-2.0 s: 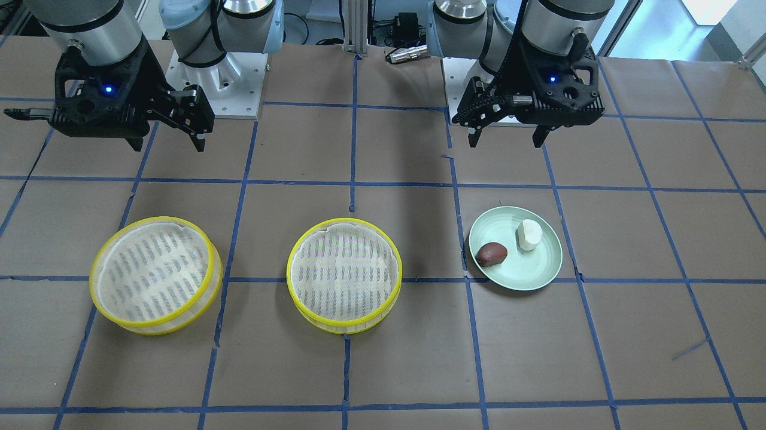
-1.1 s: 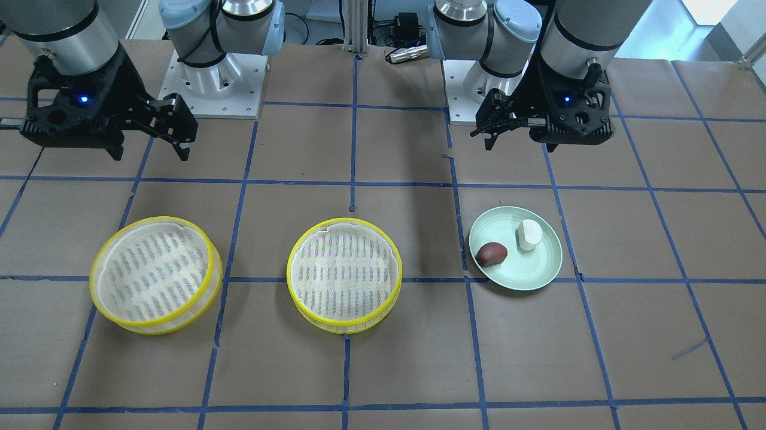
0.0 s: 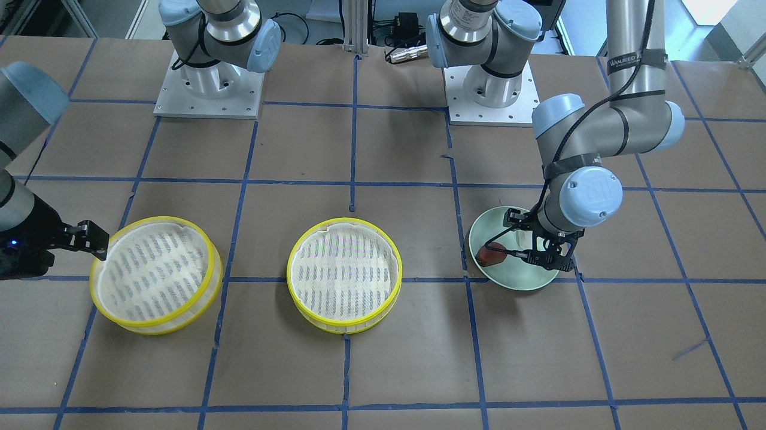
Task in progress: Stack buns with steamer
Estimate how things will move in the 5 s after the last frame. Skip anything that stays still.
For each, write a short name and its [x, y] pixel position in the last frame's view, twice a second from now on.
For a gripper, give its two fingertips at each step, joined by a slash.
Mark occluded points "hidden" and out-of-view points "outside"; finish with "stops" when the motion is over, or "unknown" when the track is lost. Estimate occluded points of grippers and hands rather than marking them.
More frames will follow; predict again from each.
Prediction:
yellow-rimmed steamer tray: [156, 275] [153, 272] [151, 270] [153, 265] [156, 260] [169, 256] [247, 259] [324, 261] [337, 262] stops
white bun: hidden hidden [497, 248] [445, 256] [394, 263] [349, 270] hidden hidden hidden hidden hidden
robot's left gripper: [550, 236]/[512, 229] [538, 237]/[522, 234] [502, 242]/[498, 242] [383, 247]/[380, 248] [378, 251]/[350, 260] [424, 256]/[381, 264] [515, 253]/[473, 247] [514, 248]/[485, 242] [501, 245]/[489, 242] [496, 244]/[495, 244] [497, 246]/[497, 246]
robot's right gripper: [100, 257]/[50, 262] [108, 265]/[68, 269] [98, 268]/[83, 270] [85, 269]/[80, 270] [84, 257]/[79, 257] [127, 249]/[123, 248] [216, 248]/[211, 247] [276, 246]/[271, 245] [283, 242]/[279, 241] stops

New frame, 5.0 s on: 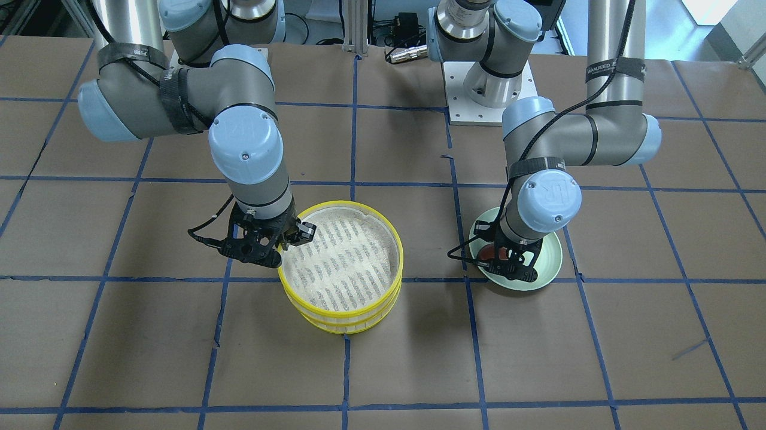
brown bun: [491, 253] [491, 253] [491, 253] [491, 253] [491, 253] [491, 253] [491, 253] [487, 254] [484, 250] [480, 241] [402, 245]
robot's left gripper: [497, 246]/[497, 246] [504, 253]/[503, 253] [505, 253]/[504, 253] [504, 253]/[503, 252] [505, 251]/[498, 249] [515, 251]/[484, 244] [509, 253]/[470, 244] [502, 254]/[470, 247] [489, 252]/[483, 250] [489, 242]/[486, 242] [387, 229]/[384, 229]
robot's right gripper: [285, 245]/[281, 244] [285, 245]/[281, 244] [286, 244]/[282, 243] [290, 243]/[284, 242] [291, 243]/[257, 236] [219, 178]/[165, 174] [206, 144]/[147, 144] stops

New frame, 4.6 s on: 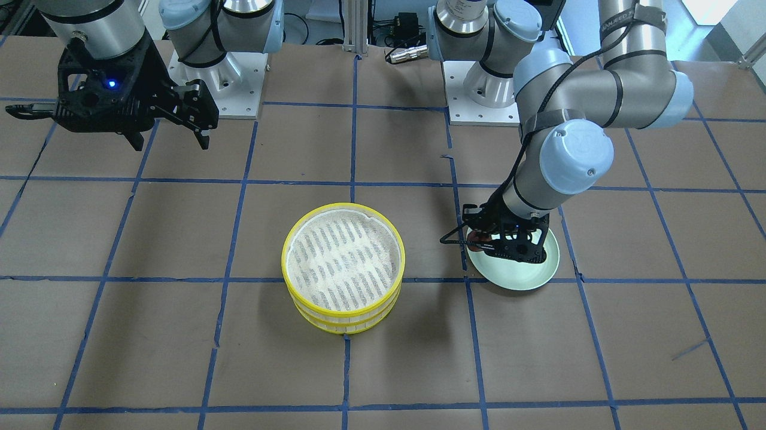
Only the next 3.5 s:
brown bun: [480, 240] [389, 246] [320, 258] [309, 279] stops
robot's left gripper: [481, 238]/[478, 238] [370, 231]/[367, 231] [351, 240]/[320, 242] [376, 217]/[329, 218] [446, 152]/[392, 151] [534, 143]/[476, 140] [549, 151]/[489, 148] [548, 152]/[489, 149]

